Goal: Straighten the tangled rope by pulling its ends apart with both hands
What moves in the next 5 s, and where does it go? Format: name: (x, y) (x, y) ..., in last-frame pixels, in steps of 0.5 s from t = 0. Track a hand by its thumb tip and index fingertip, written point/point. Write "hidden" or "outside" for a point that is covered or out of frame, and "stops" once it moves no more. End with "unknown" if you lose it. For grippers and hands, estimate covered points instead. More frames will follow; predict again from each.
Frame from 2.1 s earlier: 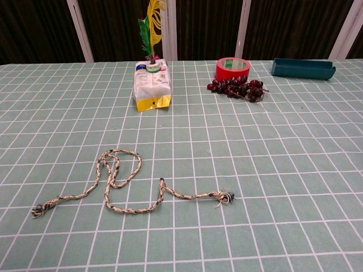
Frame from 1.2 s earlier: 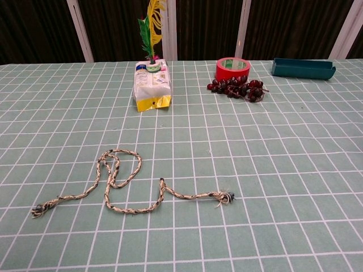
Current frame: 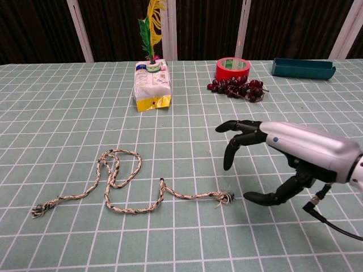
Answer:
beige and black braided rope: (129, 186) (129, 186) (129, 186) (129, 186) (130, 186) (131, 185) (134, 183) (136, 182) (137, 182) (138, 181) (141, 180)
left robot hand: outside outside outside outside outside outside outside (0, 186)/(19, 147) (39, 206)/(57, 168) (60, 211)/(74, 177) (69, 207)/(74, 188)
right robot hand: (244, 196)/(226, 169) (223, 206)/(210, 183) (213, 205)/(206, 189) (211, 202)/(209, 192) (213, 199)/(212, 193) (218, 194)/(218, 190) (224, 181)/(224, 178) (229, 176)/(228, 172) (232, 177)/(232, 173) (236, 174)/(236, 169) (238, 172)/(238, 168)

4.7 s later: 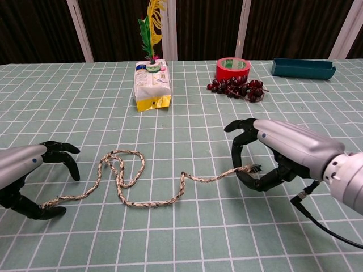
beige and black braided rope: (140, 180) (142, 180) (143, 179) (144, 179) (145, 179) (148, 174) (154, 165) (164, 146) (181, 136) (187, 134) (190, 128)
left robot hand: (65, 210)/(77, 180) (71, 206)/(73, 193) (71, 202)/(71, 194) (72, 200)/(73, 195) (72, 199)/(72, 195) (61, 178)/(60, 173) (38, 143)/(38, 140) (2, 121)/(2, 117) outside outside outside
right robot hand: (238, 173)/(238, 168) (239, 171)/(239, 167) (240, 171)/(240, 167) (242, 170)/(242, 166) (244, 169)/(244, 165) (253, 161)/(253, 157) (272, 148)/(272, 144) (312, 124)/(312, 119) (351, 101)/(352, 97) outside outside

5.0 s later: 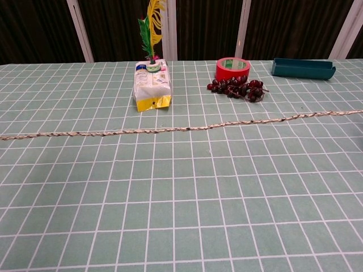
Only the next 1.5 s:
beige and black braided rope: (190, 128) (192, 139) (197, 154) (197, 154)
robot's left hand: outside (7, 132) outside outside

